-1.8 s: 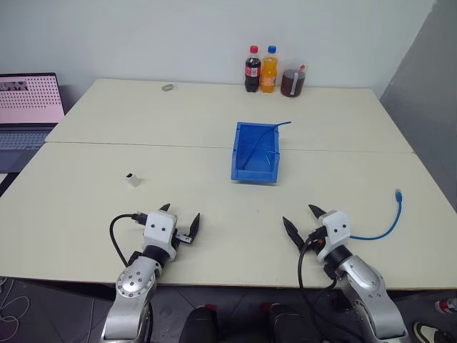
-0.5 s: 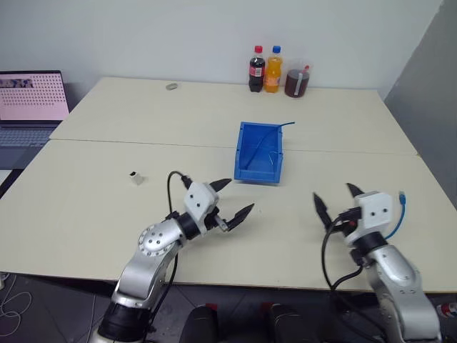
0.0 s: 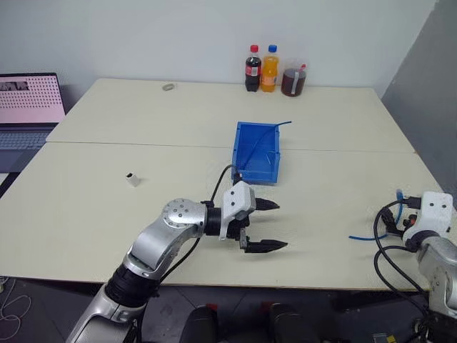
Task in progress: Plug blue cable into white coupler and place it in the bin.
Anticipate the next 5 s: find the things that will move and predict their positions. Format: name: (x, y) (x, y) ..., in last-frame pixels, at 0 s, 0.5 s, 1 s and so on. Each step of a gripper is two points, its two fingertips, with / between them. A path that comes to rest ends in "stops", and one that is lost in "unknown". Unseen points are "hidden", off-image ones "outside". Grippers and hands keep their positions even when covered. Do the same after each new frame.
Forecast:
blue network cable: (391, 229) (396, 230) (380, 222) (322, 210) (273, 211) (272, 214) (271, 217) (273, 217) (289, 203) (305, 189) (309, 185)
left gripper: (280, 207)/(288, 244) (278, 212)/(286, 248) (252, 218)/(261, 250) (206, 220)/(218, 245) (195, 218)/(207, 239) (208, 219)/(216, 235) (221, 221)/(225, 231) (230, 221)/(231, 227) (240, 215)/(240, 221) (250, 210)/(249, 215) (250, 209)/(251, 214)
right gripper: (383, 209)/(407, 201) (388, 211)/(399, 204) (363, 207)/(366, 202) (291, 204)/(293, 200) (246, 213)/(248, 205) (250, 220)/(255, 204) (254, 226)/(262, 203) (258, 233)/(267, 207) (255, 224)/(262, 204) (251, 215)/(257, 201) (248, 209)/(252, 203)

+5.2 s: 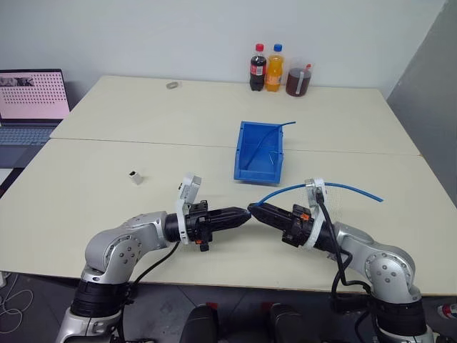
blue network cable: (309, 185) (308, 186) (309, 184) (309, 182) (309, 181) (310, 181) (312, 181) (323, 184) (328, 188) (309, 188) (298, 193)
white coupler: (136, 178) (136, 178) (136, 178) (136, 178) hidden hidden hidden (186, 187) (235, 216) (242, 235) (242, 237)
left gripper: (249, 210)/(251, 215) (227, 223)/(234, 238) (183, 200)/(200, 215) (133, 172)/(157, 179) (128, 175)/(155, 174) (128, 178)/(149, 172) (140, 177)/(150, 175) (183, 185)/(192, 190) (234, 212)/(240, 224) (242, 231)/(246, 245) (243, 231)/(246, 246)
right gripper: (248, 209)/(251, 204) (247, 210)/(250, 205) (250, 208)/(253, 203) (252, 205)/(255, 200) (252, 204)/(255, 199) (253, 204)/(255, 200) (254, 204)/(257, 200) (261, 209)/(264, 203) (262, 217)/(265, 211) (248, 222)/(250, 214) (244, 229)/(246, 222)

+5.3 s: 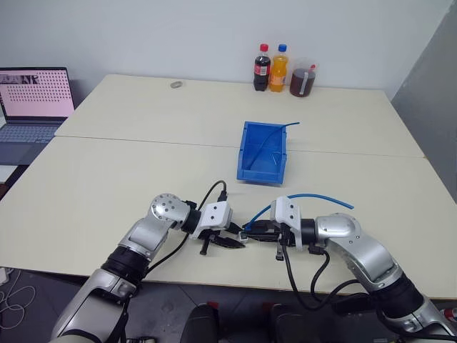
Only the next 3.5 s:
blue network cable: (291, 197) (283, 195) (278, 194) (296, 182) (320, 149) (311, 146) (302, 143) (296, 142)
white coupler: (242, 238) (241, 239) (241, 240) (248, 228) (260, 190) (257, 178) (254, 166) (253, 159)
left gripper: (243, 232)/(246, 247) (242, 232)/(245, 248) (241, 234)/(244, 249) (234, 207)/(241, 232) (217, 168)/(235, 193) (210, 162)/(229, 185) (203, 156)/(223, 177) (188, 156)/(209, 174)
right gripper: (241, 234)/(243, 226) (239, 236)/(241, 228) (238, 239)/(240, 230) (248, 223)/(249, 216) (266, 186)/(269, 178) (282, 189)/(285, 174) (298, 192)/(302, 170) (306, 182)/(316, 158)

